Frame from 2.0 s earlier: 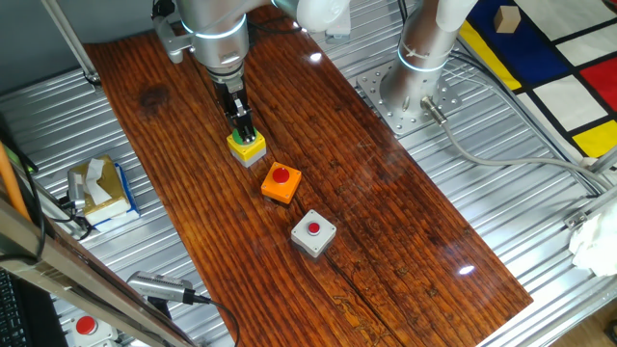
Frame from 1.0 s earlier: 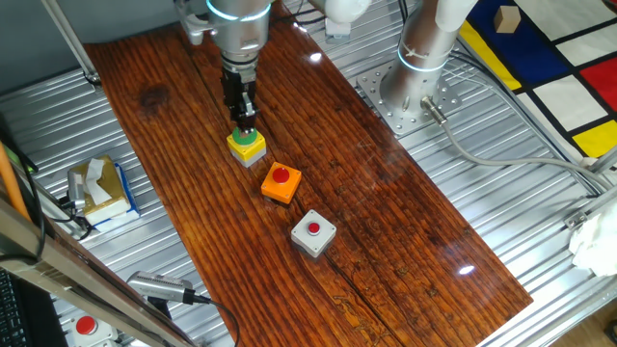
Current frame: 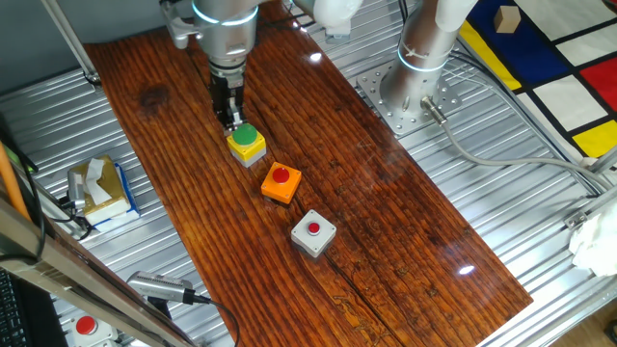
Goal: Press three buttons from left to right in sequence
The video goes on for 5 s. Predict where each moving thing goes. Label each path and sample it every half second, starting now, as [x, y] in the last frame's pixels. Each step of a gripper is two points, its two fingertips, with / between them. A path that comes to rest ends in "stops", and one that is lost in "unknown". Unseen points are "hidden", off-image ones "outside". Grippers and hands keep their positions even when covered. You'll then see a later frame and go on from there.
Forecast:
gripper: [227, 131]/[227, 131] [226, 133]/[225, 132] [226, 137]/[223, 131] [223, 135]/[212, 119] [220, 124]/[203, 104] [219, 122]/[201, 103] [220, 130]/[205, 111] [228, 134]/[213, 114] [230, 134]/[215, 114] [237, 132]/[220, 112] [237, 131]/[225, 116]

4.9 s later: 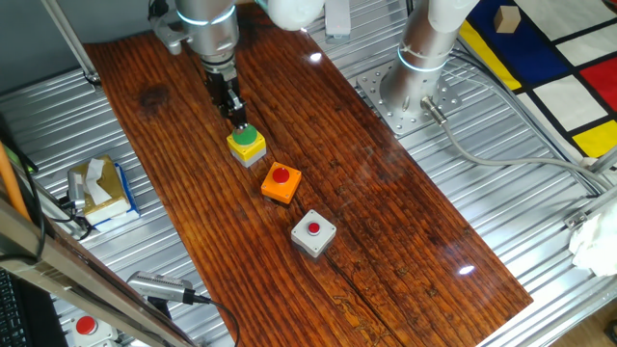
gripper: [238, 131]/[225, 115] [239, 141]/[225, 124] [237, 144]/[220, 125] [232, 137]/[208, 115] [228, 125]/[208, 108] [231, 130]/[207, 109] [232, 134]/[208, 113] [241, 134]/[217, 114] [245, 134]/[220, 114] [241, 130]/[219, 113] [239, 131]/[219, 115]

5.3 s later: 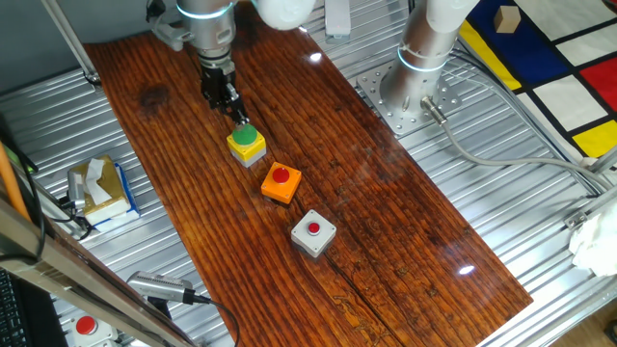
gripper: [237, 128]/[216, 111] [229, 133]/[206, 109] [226, 153]/[208, 125] [228, 169]/[217, 144] [236, 178]/[227, 152] [243, 183]/[235, 156] [256, 175]/[247, 150] [263, 172]/[253, 147] [262, 171]/[255, 146] stops

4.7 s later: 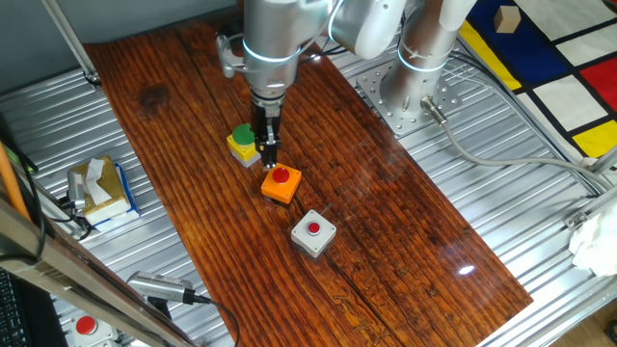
gripper: [265, 168]/[258, 143] [266, 167]/[257, 142] [267, 169]/[256, 144] [267, 169]/[257, 143] [267, 169]/[257, 143] [269, 169]/[256, 144] [275, 174]/[265, 148] [281, 172]/[271, 146] [283, 172]/[272, 147] [281, 174]/[270, 148] [277, 169]/[267, 142]

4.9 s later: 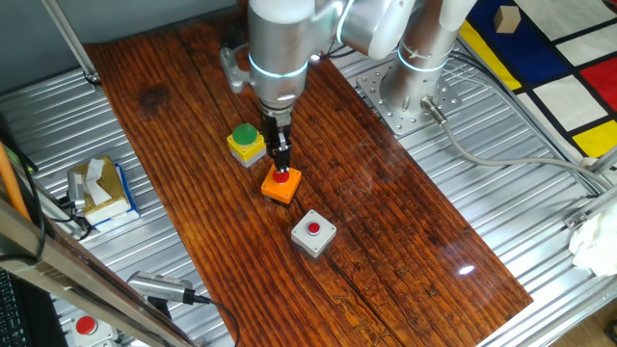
gripper: [278, 169]/[268, 143] [270, 182]/[262, 153] [275, 198]/[268, 169] [277, 204]/[269, 175] [278, 204]/[270, 174] [279, 203]/[269, 174] [283, 201]/[265, 177] [283, 198]/[263, 182] [288, 197]/[263, 179] [304, 206]/[280, 185] [315, 230]/[297, 204]

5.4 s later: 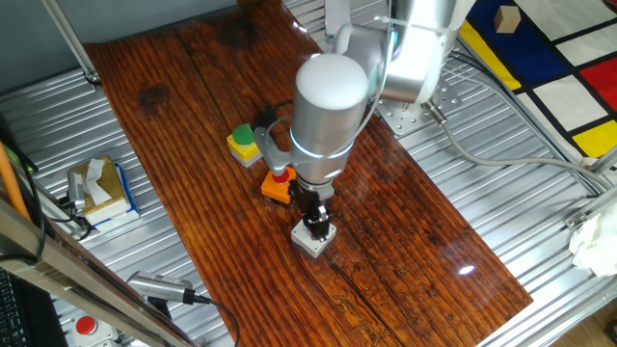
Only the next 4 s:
gripper: [312, 235]/[295, 206] [307, 226]/[286, 200] [306, 224]/[284, 199] [306, 224]/[286, 198] [310, 224]/[289, 198] [312, 225]/[291, 199] [312, 226]/[292, 201] [312, 226]/[291, 200] [312, 216]/[290, 189]

